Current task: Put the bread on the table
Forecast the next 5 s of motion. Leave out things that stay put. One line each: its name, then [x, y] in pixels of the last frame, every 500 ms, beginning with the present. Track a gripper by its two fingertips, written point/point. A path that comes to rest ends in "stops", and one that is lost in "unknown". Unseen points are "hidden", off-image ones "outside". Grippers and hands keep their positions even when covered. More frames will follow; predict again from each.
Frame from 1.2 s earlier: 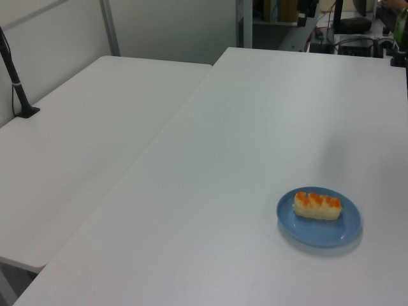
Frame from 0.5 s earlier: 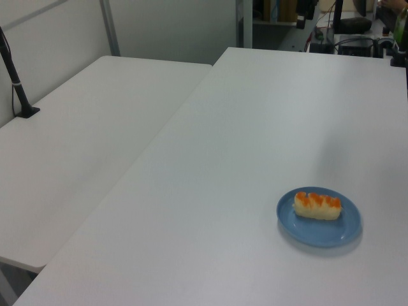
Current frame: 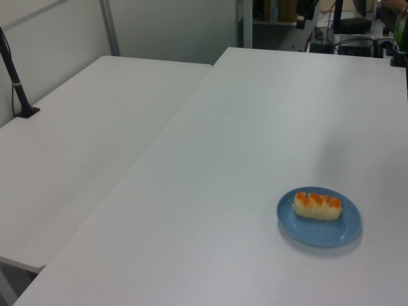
bread roll with orange top: [317, 206] [317, 206] [317, 206] [317, 206] [317, 206] [317, 206] [317, 206] [317, 206] [317, 206] [317, 205] [308, 183]
gripper: [309, 20]/[301, 29] [309, 21]/[301, 30] [308, 22]/[300, 31] [305, 37]/[299, 47] [310, 57]/[309, 68] [318, 90]/[319, 105] [323, 133]/[328, 152] [315, 172]/[323, 193] [317, 184]/[324, 203] [313, 199]/[318, 218] [306, 186]/[308, 196]

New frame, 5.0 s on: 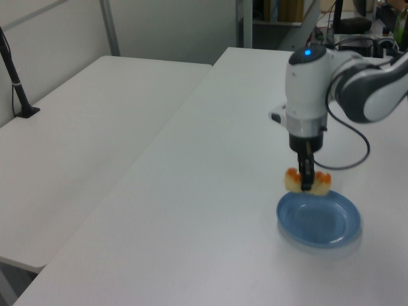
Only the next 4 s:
bread roll with orange top: [308, 182] [288, 124] [283, 87] [277, 104] [274, 121] [273, 125] stops
gripper: [305, 183]/[307, 193] [285, 124]/[284, 132] [282, 88]/[280, 94] [275, 105]/[274, 111] [272, 122]/[271, 128] [271, 115]/[266, 129] [277, 78]/[268, 91] [319, 13]/[307, 24] [327, 9]/[316, 18]

